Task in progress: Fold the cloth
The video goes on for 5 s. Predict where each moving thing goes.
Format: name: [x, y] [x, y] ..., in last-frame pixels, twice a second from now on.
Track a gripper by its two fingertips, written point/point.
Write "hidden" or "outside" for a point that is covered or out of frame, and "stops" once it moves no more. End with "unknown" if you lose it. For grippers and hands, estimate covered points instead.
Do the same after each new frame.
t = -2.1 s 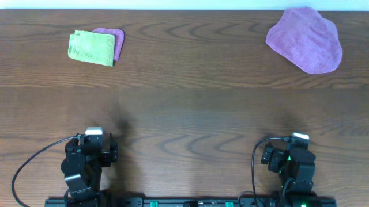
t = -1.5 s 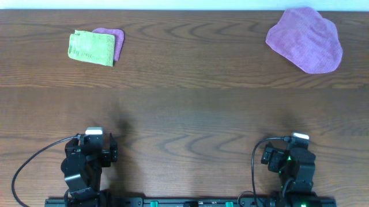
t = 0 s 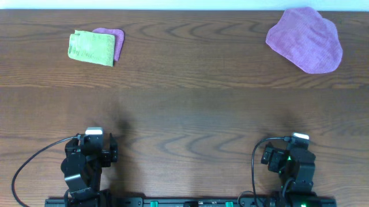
robot's left gripper: [80, 135]/[110, 135] [81, 135]/[110, 135] [80, 135]/[110, 135] [80, 135]/[110, 135] [86, 132]/[115, 134] [100, 118]/[128, 127] [120, 115]/[146, 135] [95, 112]/[125, 118] [100, 109]/[129, 119] [106, 111]/[128, 115] [123, 95]/[140, 100]
robot's right gripper: [268, 143]/[297, 150] [268, 143]/[297, 150] [268, 143]/[297, 150] [268, 143]/[297, 150] [268, 142]/[298, 150] [261, 114]/[291, 115] [248, 117]/[274, 112] [252, 115]/[276, 114] [249, 118]/[272, 118] [254, 111]/[273, 108] [255, 89]/[275, 95]

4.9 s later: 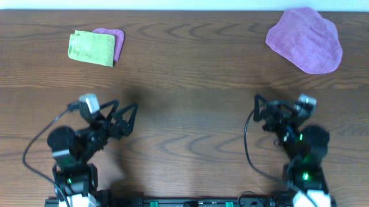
purple cloth with white tag: [306, 41] [306, 41] [306, 41] [306, 41] [306, 41] [306, 41] [305, 41] [305, 40] [302, 37] [300, 36] [283, 33]
robot's left gripper: [119, 99]/[137, 103] [142, 98]/[161, 103] [143, 99]/[161, 103] [158, 86]/[177, 93] [163, 85]/[182, 91] [163, 86]/[181, 92] stops
robot's right gripper: [255, 94]/[274, 100] [277, 66]/[300, 78] [289, 56]/[311, 67] [310, 66]/[328, 79] [309, 68]/[325, 80] [319, 60]/[335, 72] [318, 70]/[333, 80] [314, 63]/[325, 70] [313, 53]/[313, 53] [303, 50]/[303, 50] [291, 38]/[291, 38]

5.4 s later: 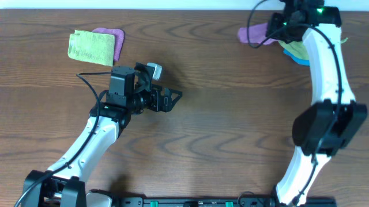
purple cloth with white tag: [270, 31] [221, 70] [201, 65] [213, 86] [227, 103] [219, 99] [181, 96] [158, 95] stops
robot's left gripper: [163, 88]/[181, 94] [163, 89]/[181, 95] [125, 94]/[146, 97] [119, 130]/[145, 140] [117, 141]/[144, 152] [108, 140]/[137, 149] [106, 139]/[136, 147] [107, 141]/[136, 149] [107, 144]/[136, 151] [124, 130]/[132, 131] [156, 121]/[156, 121]
robot's right gripper: [267, 31]/[267, 31] [223, 45]/[223, 45] [201, 47]/[201, 47] [226, 63]/[226, 63] [256, 97]/[256, 97] [204, 75]/[204, 75] [181, 54]/[182, 53] [194, 72]/[224, 63] [180, 87]/[189, 83] [189, 87]/[189, 87] [217, 77]/[217, 77]

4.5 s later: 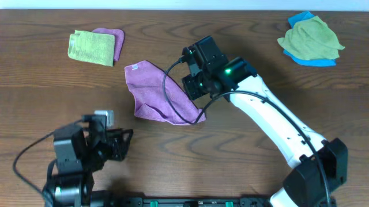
robot's left gripper: [124, 130]/[132, 131] [156, 121]/[156, 121] [160, 120]/[161, 120] [151, 105]/[151, 105] [145, 102]/[146, 102] [145, 104]/[145, 105] [154, 104]/[154, 104] [155, 111]/[155, 111] [162, 119]/[163, 119] [159, 118]/[159, 118] [159, 107]/[159, 107]
robot's right gripper: [189, 87]/[189, 87] [217, 77]/[217, 77] [212, 77]/[212, 77] [210, 80]/[210, 80] [224, 76]/[224, 76] [226, 71]/[226, 71] [206, 91]/[206, 91] [199, 96]/[199, 96] [197, 97]/[197, 97] [202, 93]/[202, 93] [202, 91]/[202, 91]

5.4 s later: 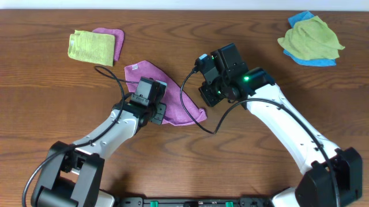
purple cloth with white tag: [160, 97] [159, 98] [159, 99] [158, 102] [158, 103] [157, 104] [156, 107] [155, 110] [154, 111] stops
robot's left gripper: [157, 108]/[157, 108] [153, 117]/[154, 117] [152, 126]/[152, 126] [155, 130]/[156, 130] [152, 124]/[152, 125] [151, 126]/[151, 126] [148, 134]/[148, 134] [142, 144]/[143, 145] [142, 151]/[143, 151] [140, 153]/[141, 153] [143, 145]/[144, 145]
robot's right gripper: [202, 91]/[202, 91] [202, 91]/[202, 91] [201, 89]/[201, 89] [201, 88]/[201, 88] [201, 88]/[201, 88] [208, 86]/[208, 86] [210, 87]/[210, 87] [213, 86]/[213, 86] [206, 87]/[206, 87] [193, 97]/[193, 97] [191, 98]/[191, 98]

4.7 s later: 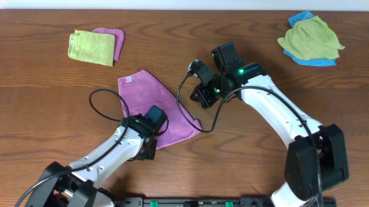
purple cloth with white tag: [153, 113] [153, 114] [153, 114] [151, 116] [147, 120] stops
robot's left gripper: [139, 153]/[139, 153] [144, 142]/[144, 142] [134, 144]/[135, 144] [132, 146]/[133, 146] [116, 149]/[117, 149] [116, 131]/[116, 131] [103, 134]/[103, 134] [95, 154]/[95, 154] [99, 154]/[99, 154] [89, 146]/[109, 146] [82, 147]/[116, 147]
robot's right gripper: [191, 98]/[191, 98] [191, 98]/[191, 98] [192, 97]/[192, 97] [193, 97]/[193, 97] [193, 97]/[193, 97] [195, 96]/[195, 96] [216, 89]/[216, 89] [241, 130]/[241, 130] [219, 135]/[219, 135] [196, 121]/[196, 121] [180, 120]/[180, 120]

